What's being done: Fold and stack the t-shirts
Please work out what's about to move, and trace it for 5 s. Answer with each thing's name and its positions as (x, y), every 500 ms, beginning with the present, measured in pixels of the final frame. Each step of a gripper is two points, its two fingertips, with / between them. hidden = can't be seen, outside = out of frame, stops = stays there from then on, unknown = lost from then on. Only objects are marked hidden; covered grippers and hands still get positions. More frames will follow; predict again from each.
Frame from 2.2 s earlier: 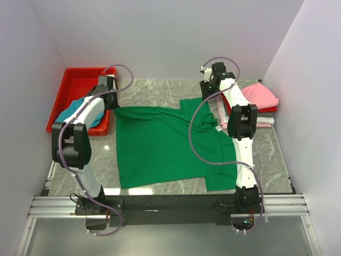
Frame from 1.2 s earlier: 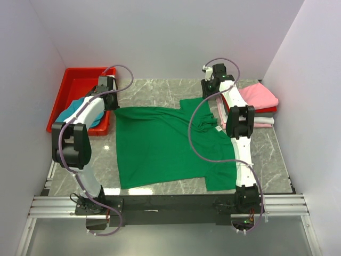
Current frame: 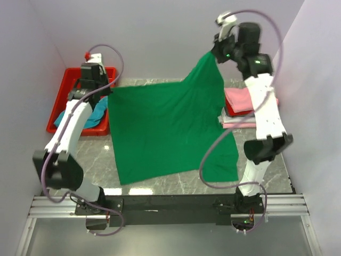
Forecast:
green t-shirt: (174, 126) (182, 91) (250, 118) (266, 147) (226, 134) (197, 129) (213, 133) (212, 136) (212, 138) (207, 134) (180, 114)
robot's left gripper: (108, 87)/(108, 87) (72, 57)/(72, 57) (2, 57)/(2, 57) (91, 72)/(91, 72) (119, 101)/(123, 102) (158, 120)/(165, 125) (194, 111)/(194, 123) (178, 110)/(182, 125) (189, 142)/(191, 157) (188, 140)/(188, 140) (138, 92)/(138, 92)
robot's right gripper: (212, 50)/(212, 50) (268, 34)/(268, 34) outside (271, 39)/(271, 39) (228, 50)/(228, 50) (204, 59)/(204, 59) (228, 68)/(228, 68) (225, 71)/(225, 71) (236, 72)/(236, 72) (238, 73)/(238, 73) (250, 57)/(250, 57)

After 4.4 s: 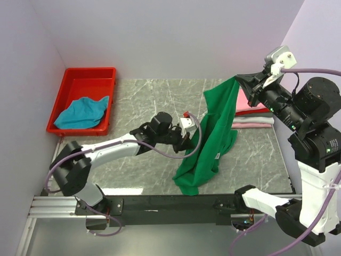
green t-shirt: (212, 138) (186, 118) (172, 119) (178, 165) (181, 175) (181, 175) (181, 175) (181, 175) (182, 175) (178, 157) (166, 116)
robot's left gripper: (194, 146)/(194, 146) (147, 97)/(147, 97) (122, 91)/(122, 91) (154, 161)/(160, 165) (155, 143)/(160, 146) (147, 157)/(151, 165) (150, 157)/(152, 166) (151, 161)/(152, 169) (151, 164)/(151, 164) (143, 137)/(143, 137) (46, 93)/(46, 93)
robot's right gripper: (236, 74)/(236, 74) (245, 61)/(245, 61) (279, 56)/(279, 56) (235, 122)/(235, 122) (230, 122)/(230, 122) (231, 122)/(231, 122) (230, 122)/(230, 122) (230, 121)/(230, 121) (230, 122)/(230, 122) (236, 104)/(236, 104) (302, 54)/(302, 54)

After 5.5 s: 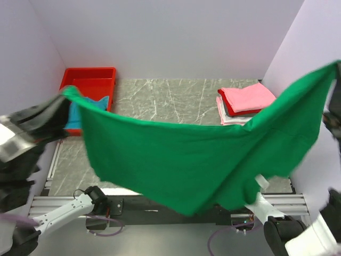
green t-shirt: (205, 152) (189, 156) (180, 151) (176, 145) (173, 140) (193, 98) (206, 115) (181, 145) (172, 145) (170, 144) (169, 141)
robot's left gripper: (74, 85)/(74, 85) (125, 111)/(125, 111) (124, 110)/(124, 110) (120, 102)/(120, 102) (118, 96)/(118, 96) (99, 83)/(99, 83) (61, 81)/(61, 81) (113, 93)/(113, 93) (124, 102)/(124, 102) (124, 95)/(124, 95) (125, 96)/(125, 96)
robot's right gripper: (337, 52)/(337, 52) (230, 73)/(230, 73) (204, 81)/(204, 81) (206, 71)/(206, 71) (204, 68)/(204, 68) (245, 36)/(245, 36) outside (224, 55)/(224, 55) (199, 81)/(199, 81) (201, 79)/(201, 79) (211, 71)/(211, 71)

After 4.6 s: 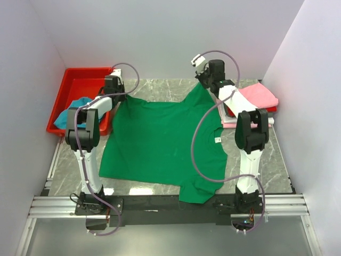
green t-shirt: (169, 143) (169, 141) (168, 142) (168, 142) (167, 142) (166, 144) (165, 146) (165, 148) stops
robot's left gripper: (124, 96)/(124, 96) (124, 99)/(124, 99) (122, 94)/(122, 94) (122, 99)/(122, 99) (119, 99)/(119, 99) (118, 95)/(118, 95) (117, 100)/(117, 100) (114, 100)/(114, 100) (113, 104)/(113, 104) (112, 106)/(112, 106) (112, 108)/(112, 108)
robot's right gripper: (202, 80)/(202, 80) (212, 72)/(212, 72) (210, 79)/(210, 79) (209, 83)/(209, 83) (211, 86)/(211, 86) (210, 93)/(210, 93) (211, 101)/(211, 101) (211, 107)/(211, 107) (211, 113)/(211, 113) (211, 117)/(211, 117) (210, 119)/(210, 119)

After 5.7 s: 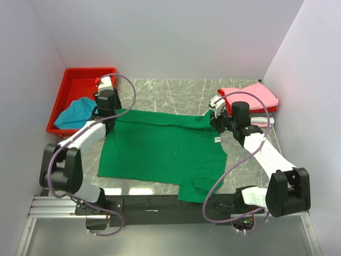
robot's left gripper: (104, 101)/(114, 99) (92, 90)/(107, 87) (98, 106)/(112, 106) (101, 114)/(115, 115) stops
robot's right gripper: (210, 123)/(210, 123) (207, 128)/(207, 128) (203, 136)/(203, 136) (200, 140)/(200, 140) (200, 144)/(201, 143) (194, 132)/(198, 125) (191, 127)/(196, 122) (193, 130)/(196, 127) (194, 130)/(194, 130) (178, 144)/(180, 140) (193, 134)/(195, 130)

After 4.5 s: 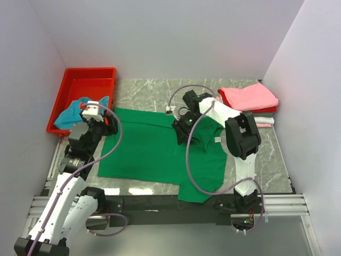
green t-shirt: (165, 151) (165, 151) (165, 151) (165, 151) (165, 151) (165, 151) (165, 151) (165, 151) (166, 150) (173, 144) (177, 140)
robot's right gripper: (179, 144)/(181, 139) (191, 135)/(194, 131) (191, 139)/(195, 133) (191, 141)/(191, 141) (184, 151)/(186, 147) (210, 125)/(219, 120) (212, 120)/(221, 116) (213, 122)/(218, 119) (216, 117)/(216, 117) (215, 105)/(215, 105) (217, 92)/(217, 92)

